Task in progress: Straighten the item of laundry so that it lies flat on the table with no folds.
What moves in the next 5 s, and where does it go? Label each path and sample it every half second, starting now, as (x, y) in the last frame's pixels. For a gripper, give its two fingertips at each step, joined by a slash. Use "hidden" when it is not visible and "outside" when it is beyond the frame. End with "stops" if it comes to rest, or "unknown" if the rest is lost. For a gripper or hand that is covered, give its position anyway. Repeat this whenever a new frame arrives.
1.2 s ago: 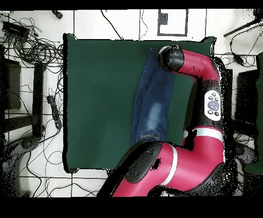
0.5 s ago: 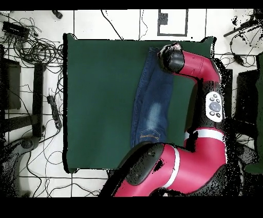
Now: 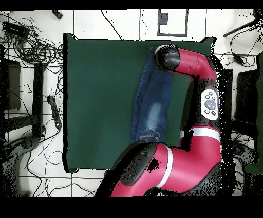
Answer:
gripper: (162, 55)/(170, 50) (156, 66)/(163, 62) (157, 67)/(164, 62) (164, 44)/(172, 40) (176, 30)/(185, 28) (154, 46)/(161, 42) (139, 54)/(146, 49) (144, 47)/(151, 42) (153, 51)/(160, 46) (158, 60)/(166, 55) (159, 61)/(167, 56)

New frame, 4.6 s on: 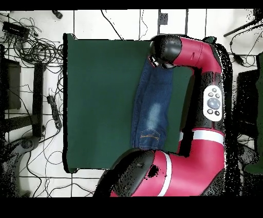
gripper: (158, 61)/(166, 56) (160, 61)/(167, 56) (158, 64)/(165, 59) (156, 67)/(163, 62) (156, 66)/(163, 62) (156, 67)/(163, 62) (159, 64)/(166, 59) (162, 62)/(169, 57) (164, 63)/(171, 58) (163, 72)/(170, 67) (165, 83)/(173, 78)

